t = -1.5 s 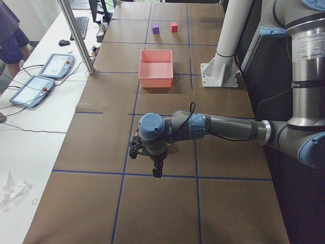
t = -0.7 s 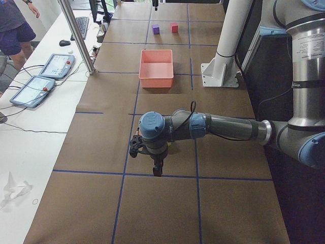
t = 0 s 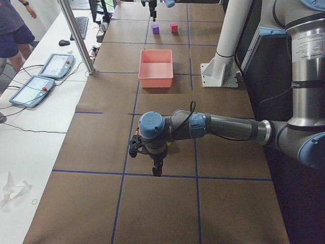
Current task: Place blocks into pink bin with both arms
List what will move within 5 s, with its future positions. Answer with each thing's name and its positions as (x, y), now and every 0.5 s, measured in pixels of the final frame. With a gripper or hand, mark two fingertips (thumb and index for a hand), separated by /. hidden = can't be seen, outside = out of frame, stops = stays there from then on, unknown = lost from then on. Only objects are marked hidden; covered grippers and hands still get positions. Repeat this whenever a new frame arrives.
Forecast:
purple block: (155, 29) (155, 29) (154, 29) (155, 42) (156, 56) (156, 70) stops
bystander's hand: (31, 15)/(35, 19) (26, 20)/(30, 24) (21, 26)/(25, 30) outside outside outside outside outside outside outside outside
robot's left gripper: (160, 172)/(163, 154) (160, 172)/(163, 154) (160, 172)/(163, 153) (159, 172)/(162, 153) (153, 166)/(158, 148) (143, 158)/(150, 140) (138, 145)/(147, 131) (132, 137)/(143, 126) (133, 136)/(143, 126) (139, 135)/(149, 125) (142, 137)/(152, 127)
robot's right gripper: (156, 25)/(153, 21) (159, 30)/(156, 26) (158, 33)/(156, 30) (153, 32)/(152, 29) (150, 43)/(150, 40) (154, 60)/(157, 56) (156, 61)/(158, 55) (154, 47)/(154, 41) (154, 41)/(154, 35) stops

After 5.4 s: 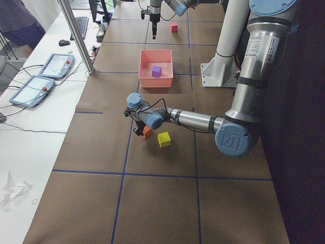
red block: (174, 27) (174, 27) (174, 27) (174, 27) (174, 27) (174, 27) (174, 27) (173, 28) (167, 30) (162, 33) (161, 43)
orange block: (145, 132) (139, 115) (143, 99) (148, 83) (151, 71) (151, 73) (151, 74) (151, 76) (151, 76) (151, 76) hidden
bystander's hand: outside outside outside outside outside outside outside (49, 14)/(52, 17) (45, 20)/(48, 24) (40, 27)/(43, 31) (26, 26)/(29, 30)
robot's left gripper: (143, 134)/(150, 128) (136, 116)/(141, 109) (132, 83)/(135, 76) (144, 68)/(145, 61) (146, 68)/(148, 59) (147, 68)/(148, 59) (147, 68)/(149, 58) (147, 68)/(149, 58) (147, 70)/(149, 60) (146, 80)/(151, 70) (143, 97)/(151, 88)
robot's right gripper: (154, 39)/(154, 33) (153, 34)/(152, 29) (157, 23)/(154, 18) (164, 17)/(161, 12) (169, 19)/(166, 15) (172, 25)/(170, 20) (175, 28)/(172, 23) (175, 29)/(173, 25) (172, 30)/(170, 26) (163, 33)/(163, 30) (161, 40)/(161, 37)

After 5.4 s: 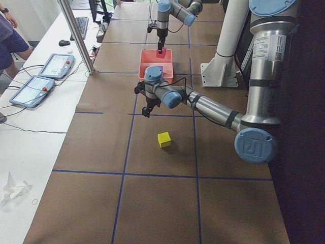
red block: (161, 53) (163, 59) (165, 64) stops
yellow block: (164, 139) (164, 139) (164, 139) (164, 139) (164, 140) (164, 140) (161, 134) (156, 124) (151, 114) (151, 103) (154, 93)
robot's left gripper: (147, 114)/(157, 105) (157, 131)/(166, 121) (165, 138)/(165, 125) (167, 142)/(164, 128) (166, 144)/(163, 131) (168, 146)/(166, 133) (168, 146)/(167, 134) (166, 141)/(165, 133) (156, 122)/(156, 115) (146, 87)/(146, 80) (158, 69)/(158, 63)
robot's right gripper: (160, 52)/(162, 48) (161, 56)/(164, 49) (163, 54)/(165, 48) (163, 53)/(165, 47) (163, 53)/(165, 47) (164, 53)/(165, 46) (164, 52)/(166, 46) (163, 51)/(165, 45) (160, 45)/(161, 39) (154, 30)/(154, 25) (154, 13)/(152, 8)

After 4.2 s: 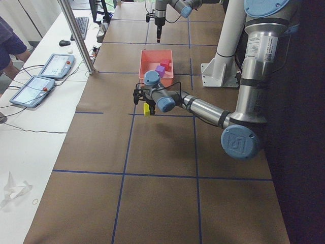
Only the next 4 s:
yellow block: (149, 109) (152, 98) (156, 88) (159, 78) stops
bystander's hand: outside outside outside outside outside outside (7, 2)/(10, 5) (10, 2)/(13, 3) (12, 2)/(16, 1)
robot's left gripper: (149, 107)/(150, 99) (150, 74)/(150, 68) (162, 68)/(162, 61) (161, 75)/(162, 66) (145, 96)/(151, 86) (138, 136)/(145, 122) (158, 169)/(162, 151) (165, 177)/(167, 159) (166, 175)/(168, 157)
robot's right gripper: (157, 39)/(157, 33) (153, 21)/(151, 17) (157, 7)/(154, 3) (167, 1)/outside outside stops

